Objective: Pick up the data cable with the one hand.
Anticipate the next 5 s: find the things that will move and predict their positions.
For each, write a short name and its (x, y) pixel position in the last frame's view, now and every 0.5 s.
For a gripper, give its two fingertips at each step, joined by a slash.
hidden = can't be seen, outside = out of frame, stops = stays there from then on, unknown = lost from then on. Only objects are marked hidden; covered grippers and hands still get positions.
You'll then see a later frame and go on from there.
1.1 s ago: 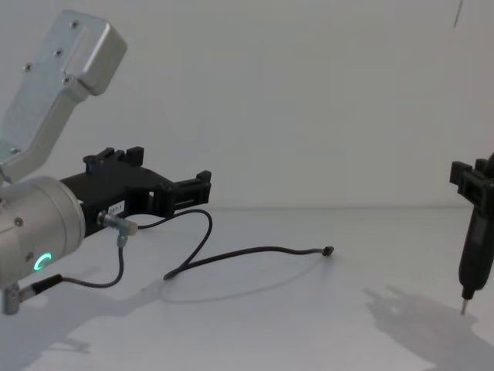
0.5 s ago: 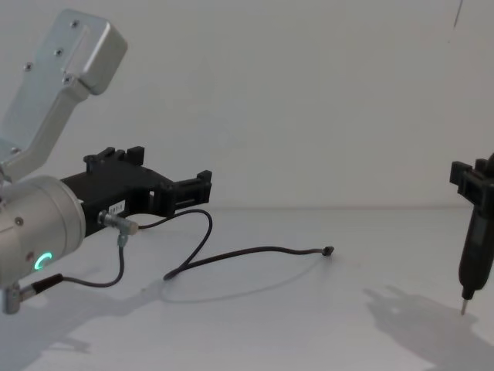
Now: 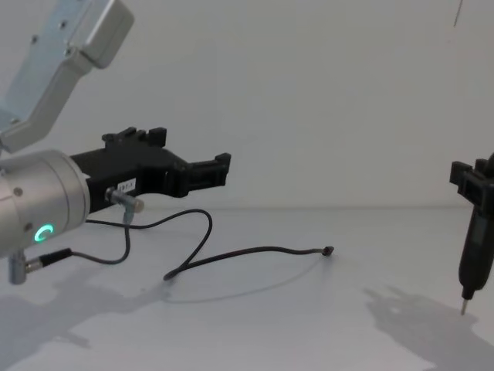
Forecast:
black data cable: (196, 249) (196, 249) (196, 249) (196, 249) (196, 249) (196, 249) (196, 249) (196, 249) (195, 248) (196, 239) (201, 217)
left gripper: (225, 161)/(161, 136) (251, 153)/(193, 123) (256, 197)/(208, 160) (260, 240)/(224, 197) (266, 268)/(235, 220) (273, 271)/(241, 223) (279, 274)/(247, 226) (281, 271)/(254, 231) (275, 259)/(262, 239) (271, 235)/(267, 228) (270, 194)/(267, 187)

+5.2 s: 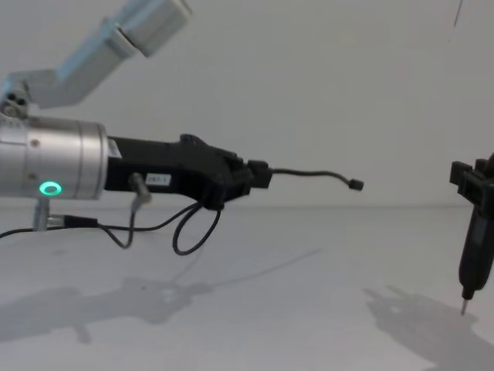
black data cable: (202, 209) (194, 213) (186, 216) (181, 219) (179, 220) stops
black voltage tester pen: (480, 236) (480, 219) (479, 202) (465, 158) (436, 87) (421, 73) (423, 83) (424, 94) (422, 100) (415, 101) (410, 102)
left gripper: (270, 177)/(267, 170) (249, 177)/(246, 169) (228, 178)/(226, 168) (214, 178)/(212, 168) (212, 179)/(209, 169) stops
right gripper: (456, 172)/(480, 168) (458, 155)/(482, 151) (459, 137)/(484, 134) (448, 94)/(473, 92) (420, 25)/(445, 26) (407, 11)/(432, 13) (408, 21)/(433, 23) (409, 31)/(433, 34) (407, 38)/(432, 41) (403, 39)/(427, 43) (399, 39)/(423, 44)

